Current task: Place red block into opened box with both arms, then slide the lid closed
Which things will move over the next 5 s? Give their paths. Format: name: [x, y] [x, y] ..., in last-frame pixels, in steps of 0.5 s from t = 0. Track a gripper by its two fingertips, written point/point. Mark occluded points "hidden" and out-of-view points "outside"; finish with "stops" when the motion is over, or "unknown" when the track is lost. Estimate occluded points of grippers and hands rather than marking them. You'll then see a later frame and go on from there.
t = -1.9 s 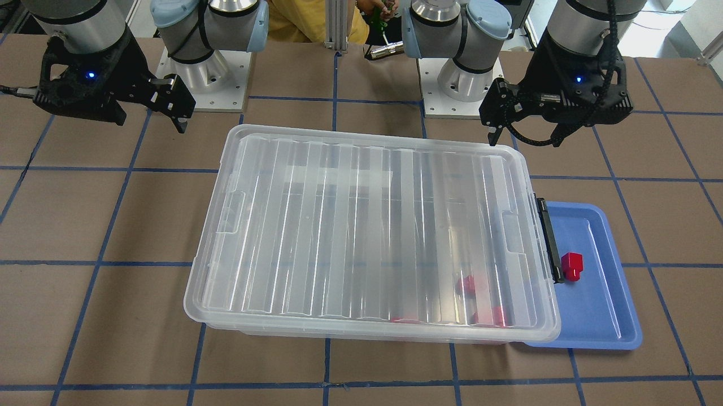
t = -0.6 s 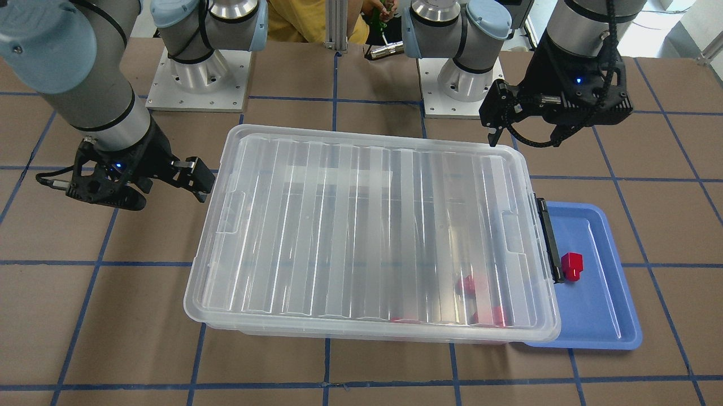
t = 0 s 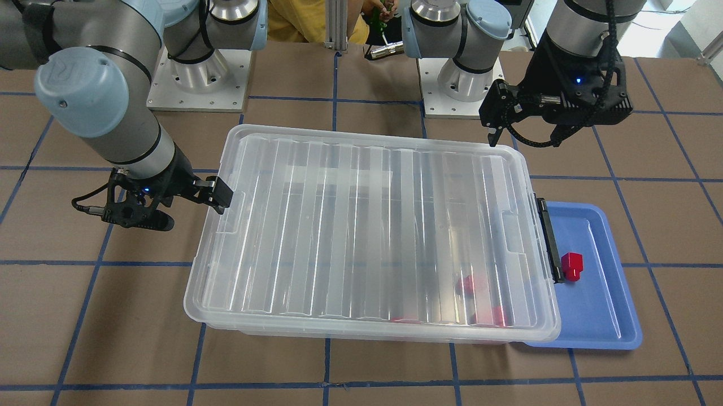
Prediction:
clear plastic lid: [372, 229] [372, 229] [365, 229] [358, 229] [341, 228] [324, 228] [302, 227] [284, 226] [273, 225] [264, 225] [259, 224]
robot's right gripper: [220, 208]/[172, 201] [224, 211]/[178, 204] [219, 217]/[173, 211] [207, 219]/[160, 213] [185, 220]/[138, 215] [170, 220]/[121, 214] [148, 219]/[99, 214] [130, 218]/[80, 214] [117, 216]/[67, 213] [106, 215]/[56, 212] [103, 206]/[52, 203]

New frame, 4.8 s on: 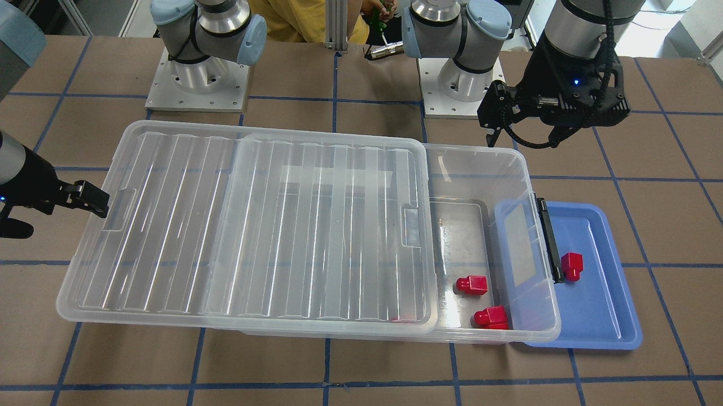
red block: [573, 266] [573, 266] [573, 266] [573, 266] [573, 266] [573, 266] [573, 266] [588, 265] [607, 252] [571, 231] [509, 219]
robot's left gripper: [548, 144]/[491, 144] [561, 144]/[504, 144] [627, 167]/[577, 162] [632, 216]/[589, 206] [609, 247]/[571, 235] [601, 258]/[565, 251] [589, 263]/[559, 258] [584, 267]/[570, 264] [609, 249]/[594, 246] [585, 205]/[567, 201] [507, 209]/[490, 206]
robot's right gripper: [104, 212]/[53, 209] [101, 182]/[48, 178] [111, 132]/[54, 130] [122, 119]/[66, 117] [133, 122]/[77, 119] [154, 124]/[98, 123] stops

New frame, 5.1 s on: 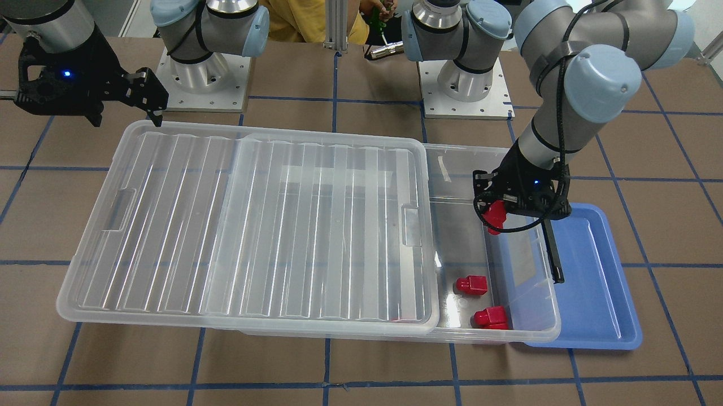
red block: [495, 217] [483, 225] [472, 234] [462, 241] [457, 242] stops
robot's left gripper: [499, 212]/[482, 210] [483, 228]/[467, 226] [472, 231]/[458, 229] [467, 235]/[453, 233] [464, 235]/[450, 233] [480, 236]/[446, 232] [500, 224]/[456, 219] [530, 178]/[477, 170] [543, 152]/[487, 146] [535, 151]/[480, 145] [535, 154]/[481, 149]
robot's right gripper: [158, 123]/[102, 123] [158, 123]/[102, 123] [158, 124]/[102, 123] [158, 124]/[103, 124] [159, 125]/[103, 124] [158, 126]/[103, 125] [144, 128]/[88, 126] [100, 151]/[46, 144] [82, 188]/[27, 183] [80, 198]/[28, 192] [90, 202]/[40, 197]

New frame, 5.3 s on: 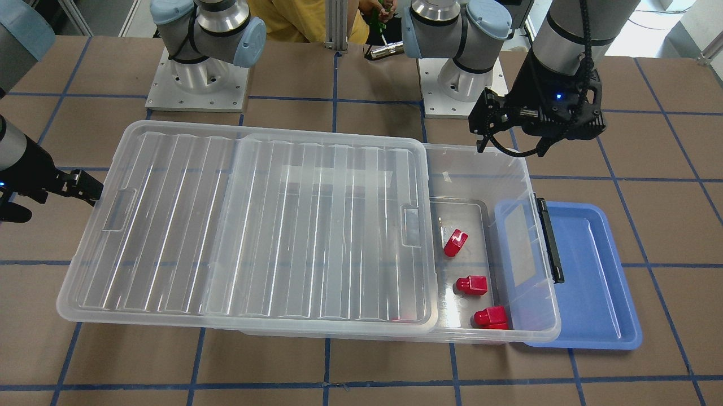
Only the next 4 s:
clear plastic lid: [259, 224] [290, 226] [321, 227] [345, 228] [365, 229] stops
robot's right gripper: [96, 202]/[46, 198] [118, 205]/[68, 203] [157, 207]/[107, 206] [189, 206]/[140, 205] [201, 204]/[152, 205] [185, 199]/[131, 199] [174, 159]/[116, 156] [192, 152]/[137, 149] [197, 151]/[142, 148]

